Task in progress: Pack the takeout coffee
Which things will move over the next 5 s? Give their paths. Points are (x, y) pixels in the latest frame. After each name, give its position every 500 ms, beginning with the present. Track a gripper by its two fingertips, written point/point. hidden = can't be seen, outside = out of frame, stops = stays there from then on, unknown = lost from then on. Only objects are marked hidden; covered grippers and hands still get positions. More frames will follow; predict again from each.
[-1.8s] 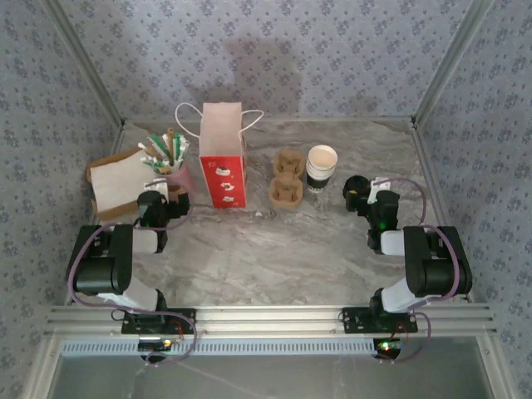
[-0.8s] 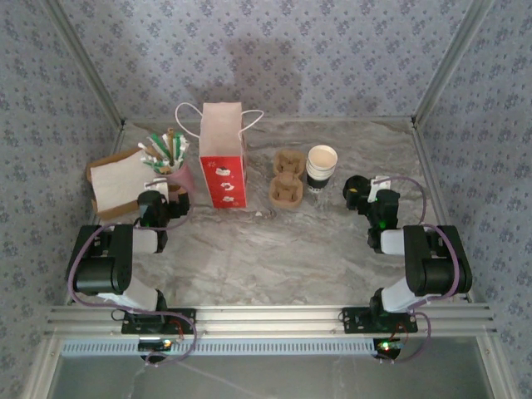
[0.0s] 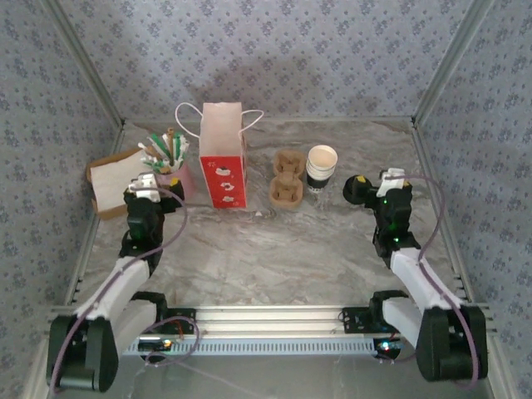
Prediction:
black paper cup: (321, 164) (321, 164) (321, 164) (321, 164) (321, 164) (321, 164) (320, 163) (320, 163) (321, 161) (322, 159) (326, 152)
robot's left gripper: (140, 185)/(172, 179) (143, 184)/(170, 176) (181, 201)/(202, 197) (225, 202)/(248, 214) (234, 207)/(258, 222) stops
robot's right gripper: (362, 178)/(394, 181) (375, 173)/(405, 186) (359, 164)/(380, 173) (340, 151)/(357, 154) (332, 153)/(342, 154) (332, 155)/(338, 156) (334, 157)/(336, 157) (334, 157)/(334, 157) (334, 155)/(335, 155) (336, 156)/(337, 156) (341, 147)/(342, 147)

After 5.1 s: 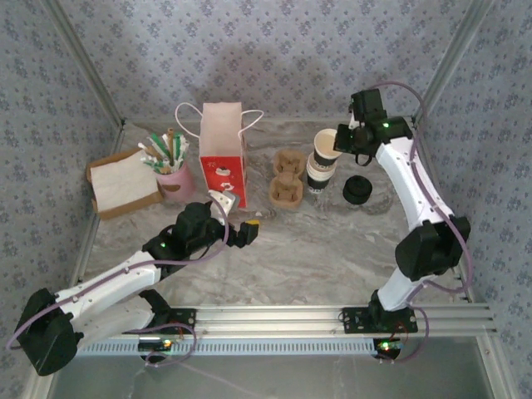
black paper cup: (327, 148) (316, 173) (298, 212) (284, 241) stops
robot's left gripper: (233, 207)/(257, 222) (233, 205)/(257, 220) (233, 206)/(257, 221) (233, 207)/(257, 222) (240, 206)/(263, 221) (280, 185)/(303, 201) (285, 201)/(307, 218) (282, 203)/(303, 220) stops
robot's right gripper: (343, 144)/(344, 144) (343, 160)/(344, 160) (308, 210)/(309, 210) (292, 231)/(301, 229) (299, 221)/(329, 217) (347, 196)/(378, 204) (354, 179)/(383, 188) (351, 173)/(378, 180) (350, 176)/(374, 182) (348, 180)/(371, 185) (347, 181)/(370, 185)

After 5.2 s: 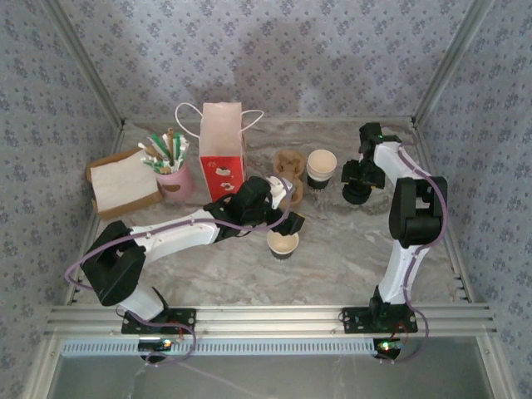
black cup lid: (357, 189) (358, 189) (358, 189) (358, 188) (357, 189) (358, 195) (360, 198) (363, 194) (367, 187) (355, 182) (326, 203)
stack of black lids: (357, 191) (357, 191) (357, 191) (356, 192) (356, 193) (357, 197) (358, 203) (361, 203) stops
robot's left gripper: (280, 201)/(302, 218) (280, 201)/(302, 218) (280, 201)/(302, 218) (280, 201)/(302, 218) (280, 201)/(301, 218) (280, 201)/(301, 218) (280, 201)/(301, 218) (280, 201)/(301, 219) (279, 202)/(301, 219) (261, 193)/(285, 210) (230, 199)/(257, 214)
robot's right gripper: (348, 182)/(371, 186) (349, 183)/(371, 187) (349, 183)/(369, 186) (349, 182)/(369, 186) (348, 184)/(368, 187) (348, 193)/(368, 196) (352, 196)/(373, 200) (357, 189)/(378, 193) (359, 181)/(380, 186) (349, 177)/(372, 181) (317, 204)/(340, 201)

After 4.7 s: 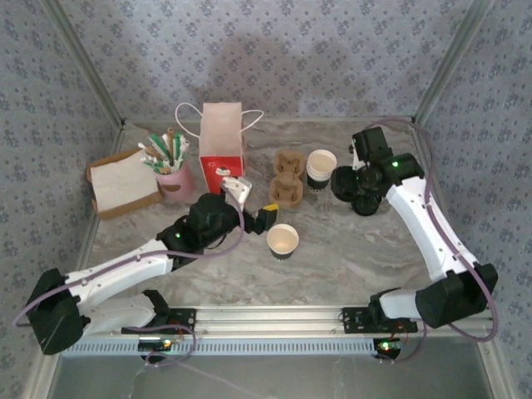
black cup lid: (347, 184) (313, 216) (292, 232) (287, 236) (283, 238) (283, 238) stops
robot's left gripper: (250, 188)/(276, 205) (215, 206)/(243, 218) (208, 203)/(234, 210) stops
robot's right gripper: (338, 184)/(362, 185) (303, 216)/(325, 210) (282, 232)/(303, 223) (277, 237)/(297, 228) (274, 238)/(294, 229) (273, 240)/(293, 230) (272, 241)/(292, 231) stops

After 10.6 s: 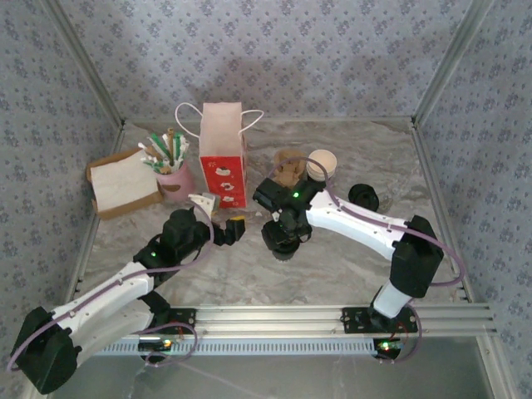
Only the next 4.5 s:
robot's left gripper: (218, 208)/(243, 217) (219, 209)/(243, 218) (219, 209)/(244, 218) (233, 212)/(249, 218) (261, 225)/(271, 231) (264, 222)/(273, 227) (244, 214)/(259, 221) (199, 200)/(228, 211) (205, 207)/(233, 214) (212, 207)/(238, 215)
robot's right gripper: (275, 244)/(295, 235) (274, 245)/(297, 234) (275, 244)/(299, 232) (279, 240)/(296, 232) (279, 243)/(295, 236) (280, 243)/(295, 236) (279, 243)/(297, 235) (270, 225)/(302, 213) (273, 237)/(303, 224) (271, 244)/(300, 231)

